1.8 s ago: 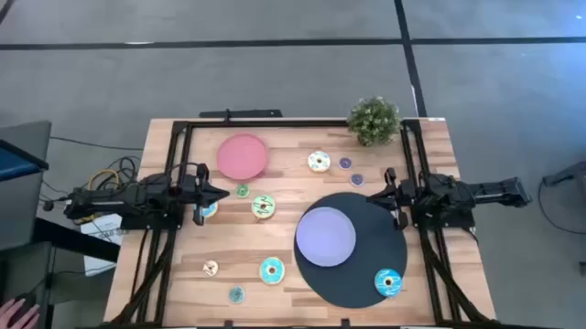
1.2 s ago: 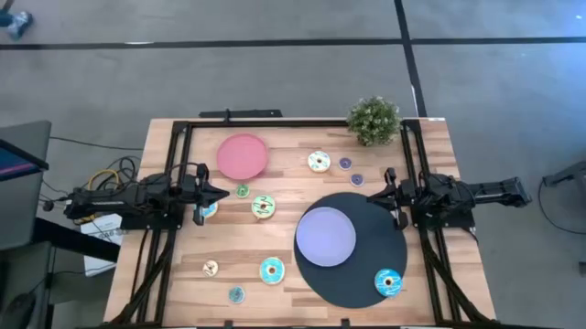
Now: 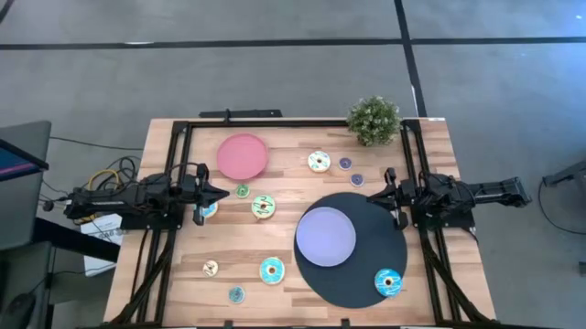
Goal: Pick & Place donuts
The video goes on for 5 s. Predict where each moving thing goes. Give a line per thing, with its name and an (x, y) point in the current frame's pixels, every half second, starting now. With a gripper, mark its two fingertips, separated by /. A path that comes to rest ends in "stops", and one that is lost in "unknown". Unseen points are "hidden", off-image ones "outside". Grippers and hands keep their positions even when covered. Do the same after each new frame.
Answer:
robot's left gripper: (229, 194)/(229, 194) (229, 191)/(229, 191) (229, 186)/(229, 186) (228, 173)/(229, 177) (241, 171)/(245, 189) (262, 177)/(264, 196) (269, 190)/(267, 209) (270, 191)/(268, 204) (270, 190)/(268, 204) (267, 189)/(265, 205) (267, 193)/(265, 208)

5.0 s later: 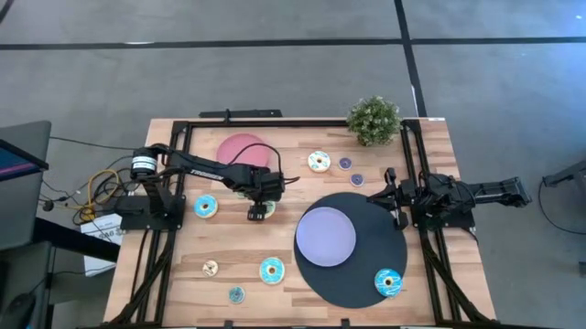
robot's left gripper: (267, 193)/(265, 208) (267, 193)/(265, 208) (267, 195)/(266, 206) (273, 189)/(271, 200) (273, 174)/(273, 183) (280, 186)/(279, 196) (289, 190)/(287, 200) (279, 187)/(278, 198) (276, 186)/(274, 203) (275, 191)/(273, 208) (274, 195)/(273, 206)

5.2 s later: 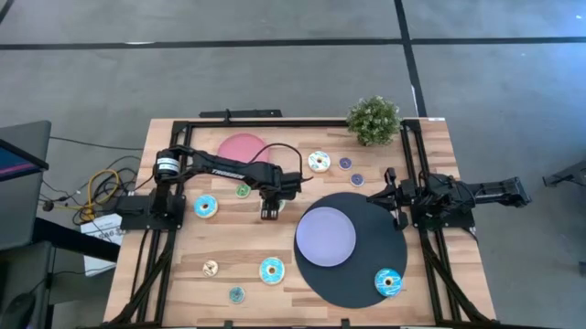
green donut with brown drizzle: (273, 202) (274, 203) (271, 177) (256, 154) (244, 144) (240, 143) stops
robot's left gripper: (274, 195)/(273, 205) (276, 195)/(275, 204) (275, 177)/(274, 186) (252, 136)/(256, 143) (236, 141)/(241, 147) (233, 136)/(238, 143) (230, 134)/(235, 141) (229, 133)/(237, 143) (230, 127)/(238, 136) (246, 166)/(247, 167) (253, 192)/(254, 193)

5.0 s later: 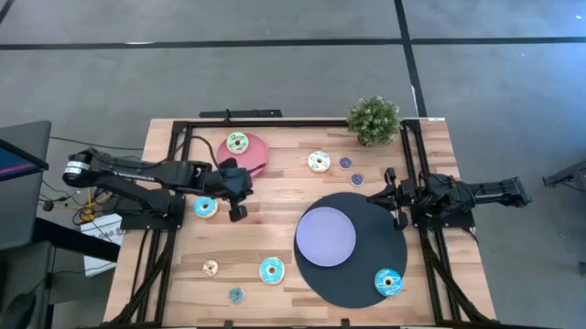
robot's left gripper: (253, 192)/(254, 193) (249, 201)/(249, 201) (239, 193)/(241, 197) (217, 179)/(226, 194) (201, 186)/(210, 200) (193, 190)/(203, 204) (194, 194)/(204, 207) (196, 193)/(207, 206) (198, 196)/(209, 207) stops

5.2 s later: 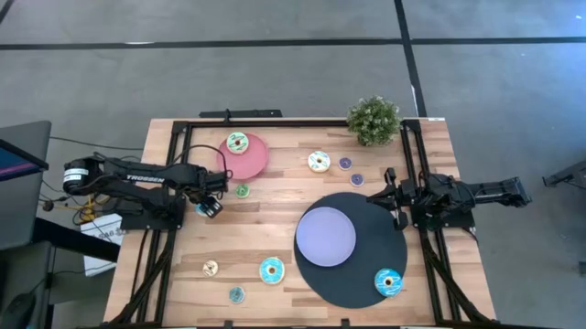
light blue sprinkled donut: (207, 206) (212, 204) (228, 187) (239, 168) (236, 164) stops
robot's left gripper: (201, 198)/(208, 205) (209, 196)/(215, 202) (228, 184)/(234, 191) (231, 156)/(237, 162) (232, 157)/(238, 164) (230, 155)/(235, 162) (227, 155)/(235, 165) (234, 148)/(243, 158) (255, 185)/(256, 186) (261, 208)/(261, 208) (257, 220)/(257, 221)

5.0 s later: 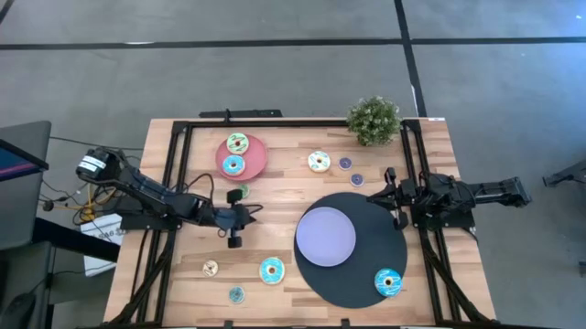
robot's left gripper: (257, 220)/(257, 221) (262, 215)/(262, 215) (260, 211)/(260, 211) (251, 205)/(251, 205) stops
robot's right gripper: (367, 198)/(367, 198) (362, 169)/(362, 169) (356, 170)/(361, 167) (351, 181)/(365, 176) (348, 182)/(363, 177) (349, 181)/(362, 177) (350, 181)/(361, 178) (346, 182)/(356, 178) (317, 206)/(323, 198) (314, 224)/(321, 214) (313, 227)/(320, 217)

